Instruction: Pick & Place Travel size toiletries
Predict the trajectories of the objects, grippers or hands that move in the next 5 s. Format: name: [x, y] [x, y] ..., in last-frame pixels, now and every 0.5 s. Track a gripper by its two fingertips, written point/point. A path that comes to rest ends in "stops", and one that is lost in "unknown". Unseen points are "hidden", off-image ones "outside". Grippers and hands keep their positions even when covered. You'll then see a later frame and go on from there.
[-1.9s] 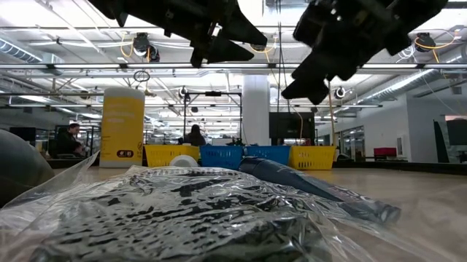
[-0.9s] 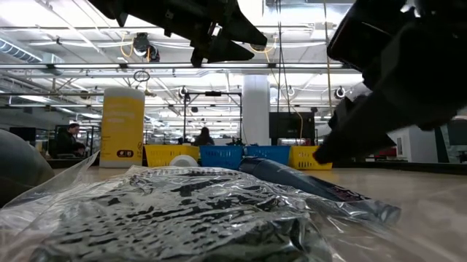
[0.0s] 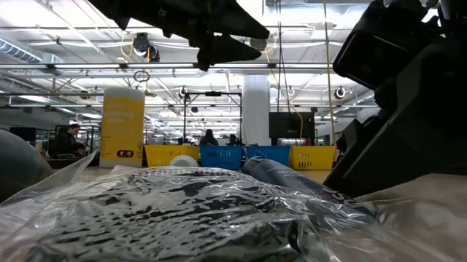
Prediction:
dark blue tube: [309, 188] [309, 188] [304, 188] [283, 184] [274, 181] [265, 178] [264, 171] [267, 163] [257, 146] [244, 128] [238, 119]
white tube: [183, 167] [183, 167] [183, 167] [177, 167] [173, 167] [169, 167] stops
robot's left gripper: [260, 52]/[266, 32] [252, 58]/[250, 33] [222, 52]/[199, 11] [223, 46]/[199, 2] [221, 57]/[200, 18] [215, 68]/[194, 34] [214, 69]/[194, 35] [223, 75]/[211, 46] [224, 61]/[227, 42] [226, 59]/[230, 42] [230, 55]/[236, 40]
robot's right gripper: [351, 203]/[331, 209] [340, 214]/[326, 214] [324, 213]/[316, 215] [302, 212]/[302, 217] [280, 194]/[292, 201] [267, 190]/[280, 198] [273, 188]/[274, 189] [276, 158]/[276, 158] [261, 144]/[261, 144] [251, 121]/[252, 121] [245, 115]/[245, 115]

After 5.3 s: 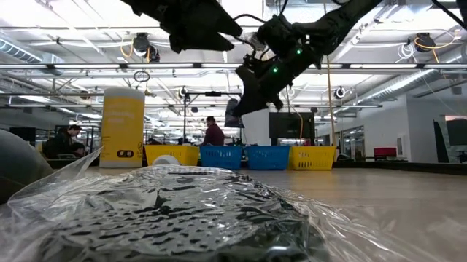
dark blue tube: [234, 114] [230, 122] [229, 128] [229, 132] [230, 133] hidden hidden hidden hidden hidden hidden
robot's left gripper: [234, 45]/[241, 30] [235, 42]/[243, 26] [236, 42]/[243, 26] [236, 42]/[243, 26] [236, 42]/[243, 26] [236, 42]/[243, 26] [236, 42]/[243, 26] [234, 46]/[241, 31] [196, 71]/[183, 45] [180, 89]/[156, 81] [177, 159]/[149, 177]
robot's right gripper: [238, 112]/[238, 112] [237, 120]/[237, 120] [235, 121]/[235, 121] [236, 129]/[236, 129] [236, 131]/[237, 131] [234, 130]/[239, 132] [224, 126]/[229, 129] [208, 120]/[211, 125] [210, 133]/[212, 138] [206, 130]/[207, 137] [206, 130]/[207, 137]

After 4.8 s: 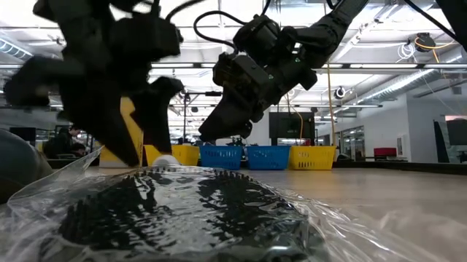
white tube: [168, 167] [171, 167] [191, 168] [210, 168] [210, 168] [210, 168] [216, 169] [222, 169] [226, 170] [216, 160] [194, 116]
robot's left gripper: [171, 154]/[140, 165] [190, 151]/[158, 170] [196, 173]/[184, 180] [200, 160]/[197, 162] [209, 83]/[207, 78] [211, 111]/[216, 80] [210, 139]/[223, 114] [212, 170]/[229, 161] [214, 179]/[229, 178] [219, 159]/[221, 158] [183, 126]/[183, 126]
robot's right gripper: [206, 130]/[207, 137] [206, 130]/[207, 137] [206, 130]/[207, 137] [207, 132]/[208, 138] [212, 138]/[213, 144] [214, 140]/[214, 145] [215, 140]/[215, 146] [217, 143]/[217, 148] [220, 145]/[220, 151] stops

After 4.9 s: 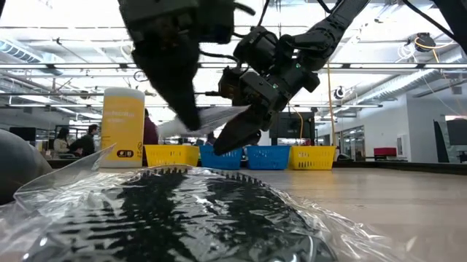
white tube: [198, 122] [177, 94] [168, 82] [173, 91] [180, 100] [179, 123] hidden hidden hidden hidden hidden
robot's left gripper: [197, 126]/[197, 126] [168, 100]/[168, 100] [169, 81]/[170, 81] [171, 96]/[172, 96] [181, 103]/[181, 103] [179, 128]/[179, 128] [177, 133]/[180, 134] [182, 134]/[188, 135] [170, 128]/[174, 126] [166, 120]/[167, 113] [160, 115]/[158, 109]
robot's right gripper: [220, 146]/[221, 151] [221, 146]/[222, 151] [221, 146]/[222, 151] [220, 146]/[222, 151] [220, 146]/[222, 151] [220, 146]/[221, 151] [220, 146]/[221, 151] [220, 146]/[221, 151] [220, 146]/[221, 151] [221, 146]/[221, 151] [248, 155]/[241, 162]

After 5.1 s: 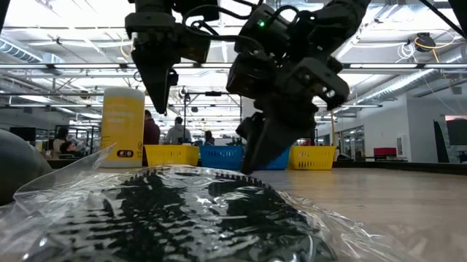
robot's left gripper: [159, 115]/[156, 109] [168, 112]/[165, 105] [167, 110]/[164, 104] [168, 109]/[164, 101] [149, 117]/[145, 109] [126, 131]/[118, 116] [109, 172]/[101, 167] [114, 192]/[107, 191] [131, 188]/[125, 186] [134, 187]/[129, 185] [136, 187]/[131, 184]
robot's right gripper: [257, 164]/[248, 169] [248, 173]/[240, 166] [246, 184]/[237, 175] [226, 170]/[219, 161] [238, 178]/[232, 171] [238, 177]/[231, 170] [237, 176]/[231, 169] [234, 173]/[228, 166] [234, 171]/[227, 163] [234, 175]/[228, 167] [227, 166]/[227, 166]

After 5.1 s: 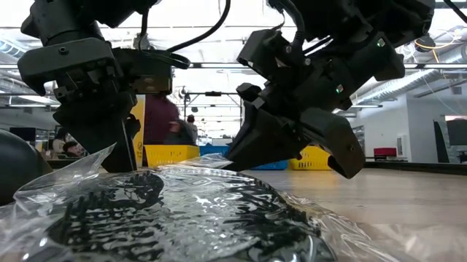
slim dark toiletry in clear wrapper: [194, 167] [198, 163] [212, 144] [235, 119] [252, 115] [260, 122] [262, 131] hidden hidden hidden hidden
robot's left gripper: [136, 186]/[131, 184] [156, 147]/[155, 140] [171, 101]/[173, 96] [188, 84]/[192, 79] [195, 75]/[200, 70] [196, 75]/[200, 70] [196, 75]/[201, 70] [196, 75]/[201, 71] [196, 76]/[201, 71] [195, 78]/[199, 72] [93, 111]/[62, 97]
robot's right gripper: [228, 167]/[228, 167] [231, 160]/[231, 160] [244, 124]/[244, 124] [252, 98]/[252, 98] [270, 101]/[270, 101] [275, 106]/[275, 106] [281, 119]/[281, 119] [280, 126]/[282, 126] [279, 127]/[285, 126] [257, 117]/[261, 119] [252, 105]/[252, 110]

